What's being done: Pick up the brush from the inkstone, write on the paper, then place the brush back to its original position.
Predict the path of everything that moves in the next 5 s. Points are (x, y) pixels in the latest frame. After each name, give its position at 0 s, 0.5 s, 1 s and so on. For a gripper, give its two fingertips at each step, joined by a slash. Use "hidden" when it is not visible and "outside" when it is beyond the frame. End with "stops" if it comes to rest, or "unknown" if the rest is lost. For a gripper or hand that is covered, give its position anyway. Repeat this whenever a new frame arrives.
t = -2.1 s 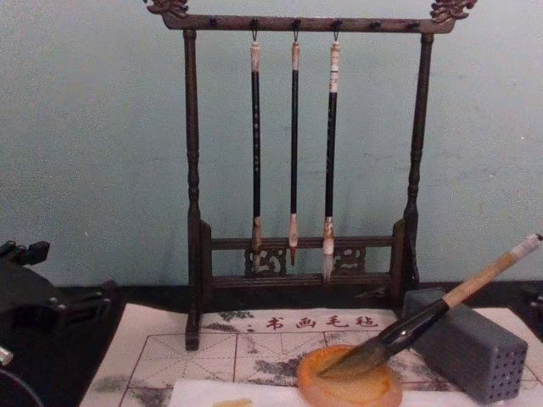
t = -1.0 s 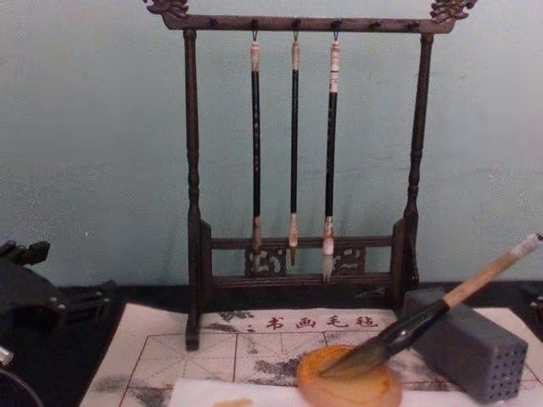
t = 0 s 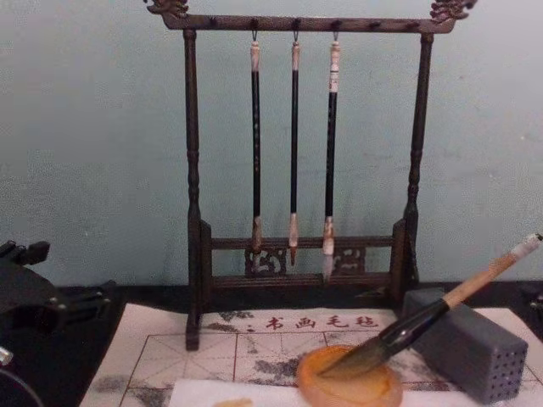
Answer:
robot's right gripper: (527, 289)/outside (527, 289)/outside (529, 291)/outside (525, 298)/outside (510, 277)/outside (489, 257)/(534, 299) (474, 249)/(516, 297) (465, 241)/(505, 289) (460, 239)/(500, 287) stops

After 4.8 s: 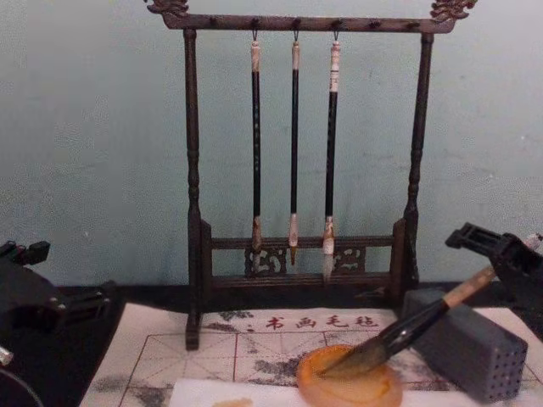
large calligraphy brush with wooden handle: (428, 312) (428, 312) (427, 312) (427, 310) (429, 304) (434, 290) (440, 277) (449, 266) (456, 259) (461, 266) (473, 259)
robot's right gripper: (457, 239)/(497, 287) (460, 243)/(492, 282) (470, 254)/(484, 272) (474, 259)/(482, 268) (476, 251)/(483, 260) (480, 221)/(488, 230) (476, 215)/(485, 223) (483, 204)/(492, 210) (490, 190)/(499, 195) (490, 196)/(500, 200) (501, 192)/(511, 195)

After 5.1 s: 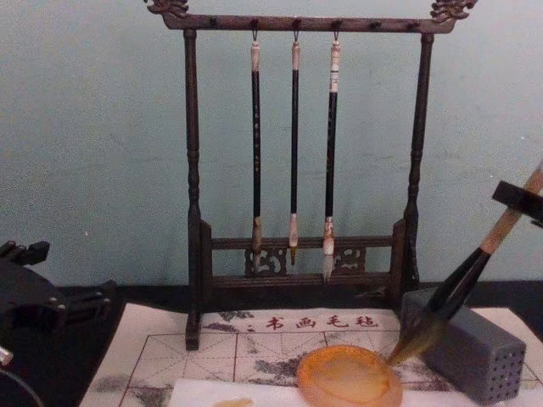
large calligraphy brush with wooden handle: (476, 257) (479, 232) (476, 238) (467, 271) (447, 308) (436, 312) (425, 317) (425, 324) (431, 334) (439, 336) (448, 337)
robot's right gripper: (505, 187)/(514, 191) (510, 158)/(519, 161) (506, 149)/(513, 151) (487, 185)/(494, 183) (461, 218)/(469, 214) (447, 226)/(455, 220) (436, 230)/(444, 223) (430, 240)/(439, 232) (438, 250)/(446, 241) (449, 259)/(456, 249) (458, 264)/(465, 253)

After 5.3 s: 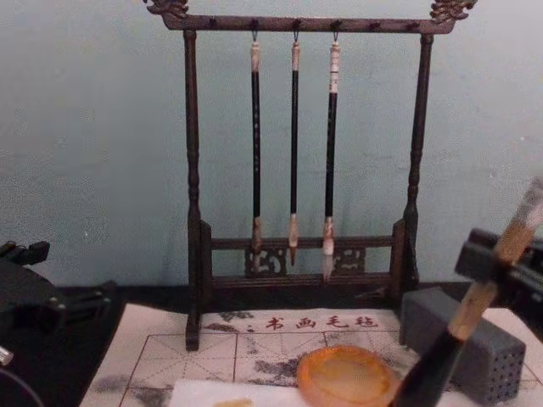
large calligraphy brush with wooden handle: (454, 337) (449, 298) (444, 258) (433, 245) (425, 269) (418, 282) (415, 293) (416, 301) (417, 304) (419, 306) (420, 311)
robot's right gripper: (467, 248)/(473, 237) (484, 172)/(491, 167) (480, 144)/(488, 146) (464, 171)/(472, 177) (462, 204)/(470, 213) (461, 222)/(468, 232) (458, 235)/(465, 245) (460, 247)/(468, 257) (463, 252)/(471, 261) (459, 248)/(472, 264) (450, 236)/(479, 274)

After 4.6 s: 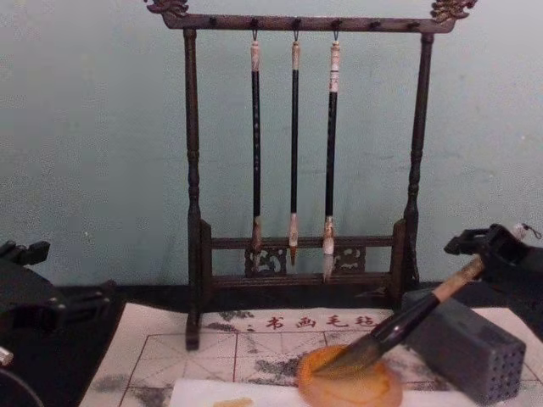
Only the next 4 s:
robot's right gripper: (457, 245)/(473, 266) (448, 234)/(482, 277) (451, 229)/(490, 278) (481, 233)/(522, 283) (481, 247)/(535, 271) (465, 297)/(525, 285) (463, 324)/(525, 301) stops

